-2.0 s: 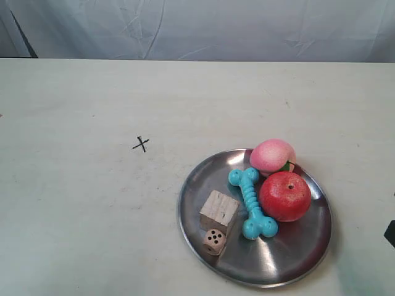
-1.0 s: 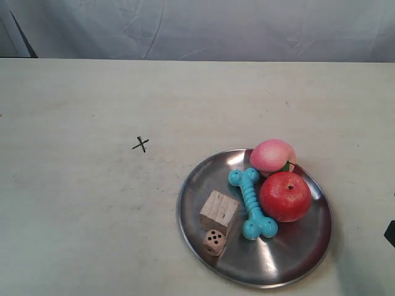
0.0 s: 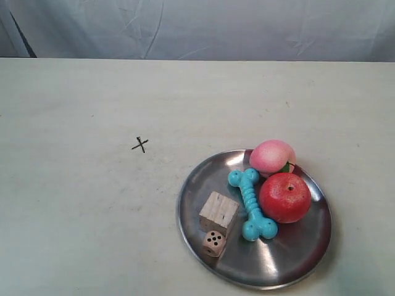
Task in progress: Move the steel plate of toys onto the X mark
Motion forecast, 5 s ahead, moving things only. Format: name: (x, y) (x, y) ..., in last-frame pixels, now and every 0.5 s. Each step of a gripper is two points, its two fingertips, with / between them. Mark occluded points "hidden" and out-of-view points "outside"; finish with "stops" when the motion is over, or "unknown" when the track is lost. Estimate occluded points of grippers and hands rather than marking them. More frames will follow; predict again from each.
round steel plate of toys: (255, 218) (255, 218) (255, 218) (255, 218) (255, 218) (253, 217) (252, 216) (250, 216) (247, 216) (229, 208) (178, 162)
robot's left gripper: outside (79, 115)/(82, 115) (138, 149)/(157, 148) (164, 169)/(182, 171) (183, 185)/(201, 188) (184, 186)/(202, 188) (188, 189)/(206, 192) (189, 190)/(197, 192) (190, 190)/(194, 191) (174, 189)/(178, 190) (115, 138)/(119, 140)
robot's right gripper: outside (360, 150)/(371, 152) (317, 226)/(350, 241) (317, 222)/(349, 239) (318, 218)/(349, 236) (325, 241)/(356, 261) (306, 234)/(334, 254) (315, 241)/(321, 245) (311, 238)/(316, 242) (292, 246)/(297, 249) (238, 175)/(240, 176)

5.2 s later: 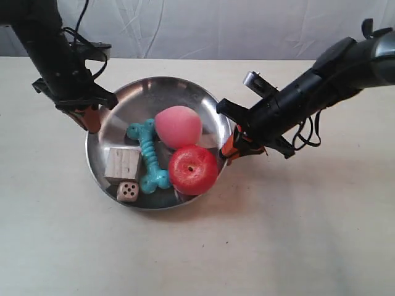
round steel plate of toys: (158, 143) (148, 147) (144, 152) stops
robot's left gripper: (94, 131)/(98, 132) (89, 144)/(93, 145) (67, 148)/(88, 150) (42, 103)/(44, 104) outside outside outside outside outside stops
robot's right gripper: (220, 154)/(221, 155) (207, 147)/(209, 148) (202, 139)/(215, 147) (261, 75)/(261, 75) (318, 43)/(318, 43) (346, 105)/(346, 105) (345, 107)/(345, 107) (345, 108)/(345, 108) (345, 108)/(345, 108) (346, 108)/(346, 108) outside

